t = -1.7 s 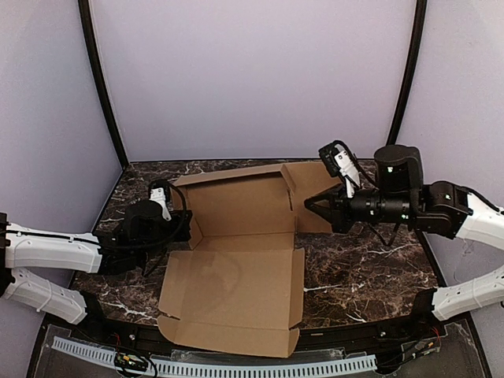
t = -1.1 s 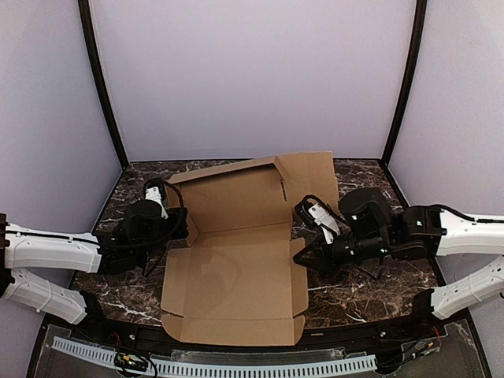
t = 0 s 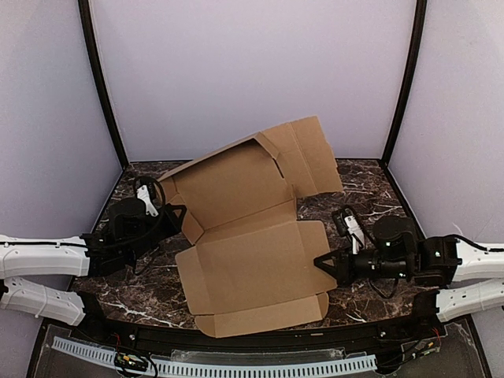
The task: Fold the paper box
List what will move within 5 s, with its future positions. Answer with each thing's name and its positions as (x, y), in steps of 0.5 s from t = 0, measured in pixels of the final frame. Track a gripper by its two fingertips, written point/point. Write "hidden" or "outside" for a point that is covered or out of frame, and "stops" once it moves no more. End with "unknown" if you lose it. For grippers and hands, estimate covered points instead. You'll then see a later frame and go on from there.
brown cardboard box: (249, 227) (245, 229) (241, 232) (236, 236) (230, 241) (228, 242) (229, 245) (228, 253) (232, 252) (235, 252) (239, 248)
robot's left gripper: (184, 208)/(184, 208) (177, 203)/(177, 203) (175, 199)/(175, 199) (179, 201)/(179, 201) (177, 201)/(177, 201) (176, 203)/(176, 203) (177, 207)/(177, 207) (180, 209)/(180, 209) (181, 212)/(181, 212) (182, 216)/(182, 216) (182, 216)/(182, 216)
robot's right gripper: (315, 261)/(315, 261) (343, 221)/(343, 221) (351, 192)/(351, 192) (309, 197)/(309, 197) (285, 207)/(285, 207) (267, 208)/(274, 201) (257, 210)/(278, 190) (264, 203)/(286, 188) (271, 198)/(283, 191) (274, 195)/(280, 192) (277, 188)/(277, 188)

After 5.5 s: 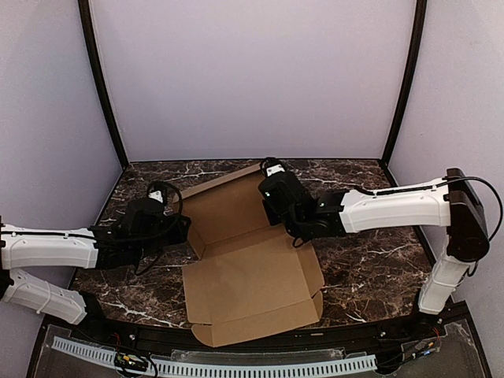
brown cardboard box: (245, 252) (250, 255) (252, 260) (249, 266) (248, 269) stops
robot's left gripper: (182, 221)/(188, 220) (172, 216)/(186, 215) (166, 168)/(180, 170) (220, 172)/(228, 175) (255, 185)/(255, 185) (260, 189)/(260, 189) stops
robot's right gripper: (279, 194)/(279, 194) (283, 199)/(283, 199) (274, 202)/(274, 202) (261, 206)/(261, 206) (260, 208)/(260, 208) (260, 212)/(260, 212) (259, 217)/(262, 215) (262, 218)/(266, 216) (263, 216)/(264, 216) (258, 217)/(264, 213) (260, 213)/(260, 213)

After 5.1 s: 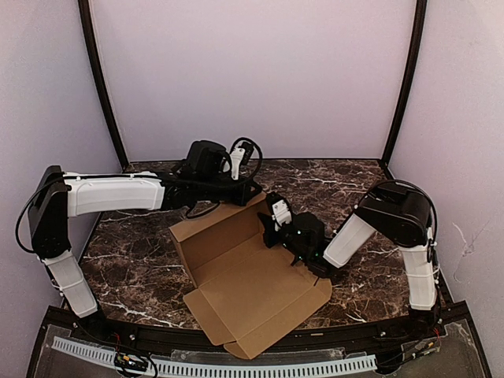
robot's right gripper: (260, 213)/(260, 213) (260, 213)/(268, 209) (260, 209)/(268, 205) (261, 206)/(261, 205) (259, 206)/(264, 203) (261, 211)/(270, 207) (261, 217)/(268, 213) (259, 216)/(265, 213) (259, 217)/(265, 214) (261, 216)/(261, 216) (257, 218)/(264, 215)

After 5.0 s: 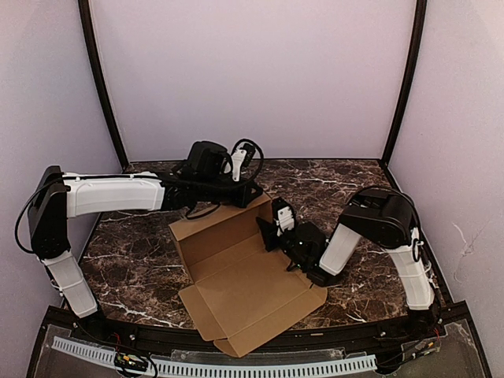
brown cardboard box: (241, 269) (240, 269) (239, 268) (239, 268) (239, 268) (239, 268) (238, 266) (235, 262) (235, 260) (235, 251) (244, 227)
robot's left gripper: (261, 193)/(261, 193) (260, 192)/(260, 192) (248, 181)/(255, 184) (209, 169)/(222, 176) (199, 206)/(212, 212) (200, 206)/(213, 211) (199, 207)/(211, 211) (193, 204)/(204, 206) (193, 206)/(204, 208) (190, 205)/(201, 207) (200, 204)/(209, 205)
robot's right gripper: (257, 219)/(265, 215) (257, 218)/(277, 207) (268, 231)/(295, 214) (306, 255)/(331, 247) (311, 305)/(336, 305) (299, 305)/(322, 314) (293, 294)/(311, 307) (292, 284)/(305, 296) (284, 283)/(290, 289) (286, 267)/(286, 267) (301, 210)/(301, 210)

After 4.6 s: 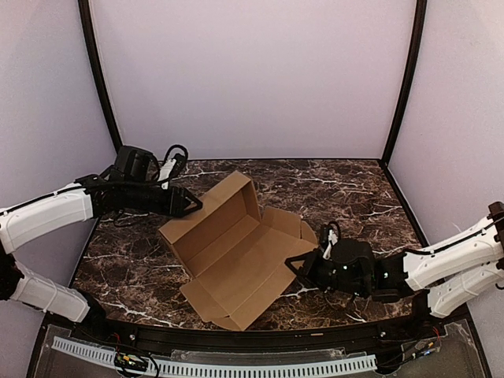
brown cardboard box: (235, 250) (245, 224) (256, 206) (271, 218) (285, 231) (282, 234) (281, 233) (280, 228) (280, 224) stops
robot's left gripper: (191, 205)/(201, 206) (202, 206)/(210, 207) (213, 231)/(218, 229) (231, 253)/(235, 252) (211, 256)/(217, 255) (190, 244)/(202, 249) (193, 235)/(208, 244) (209, 226)/(224, 240) (210, 210)/(226, 227) (218, 213)/(227, 224) (223, 207)/(229, 214)
robot's right gripper: (286, 261)/(286, 261) (301, 203)/(301, 203) (280, 171)/(280, 171) (264, 181)/(264, 181) (270, 222)/(270, 222) (267, 221)/(267, 218) (260, 219)/(261, 198) (263, 200)/(266, 180) (261, 192)/(266, 173) stops

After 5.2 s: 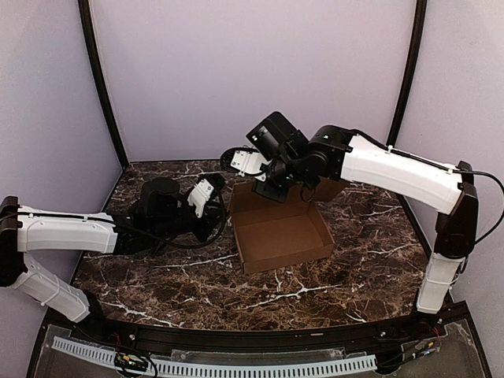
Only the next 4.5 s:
brown cardboard box: (280, 222) (280, 224) (279, 225) (273, 222) (268, 220) (268, 220) (268, 220) (268, 220) (268, 218) (268, 208)
robot's left gripper: (224, 207)/(228, 212) (226, 205)/(226, 205) (221, 199)/(221, 199) (214, 198)/(214, 198) (205, 200)/(205, 200) (204, 202)/(204, 202) (204, 202)/(204, 202) (204, 202)/(204, 202) (205, 202)/(205, 202) (207, 188)/(207, 188)
robot's right gripper: (260, 188)/(266, 171) (258, 191)/(268, 166) (291, 183)/(313, 151) (331, 203)/(356, 177) (335, 209)/(355, 186) (334, 199)/(345, 185) (331, 198)/(337, 190) (330, 192)/(333, 188) (330, 190)/(330, 190) (328, 178)/(328, 178)

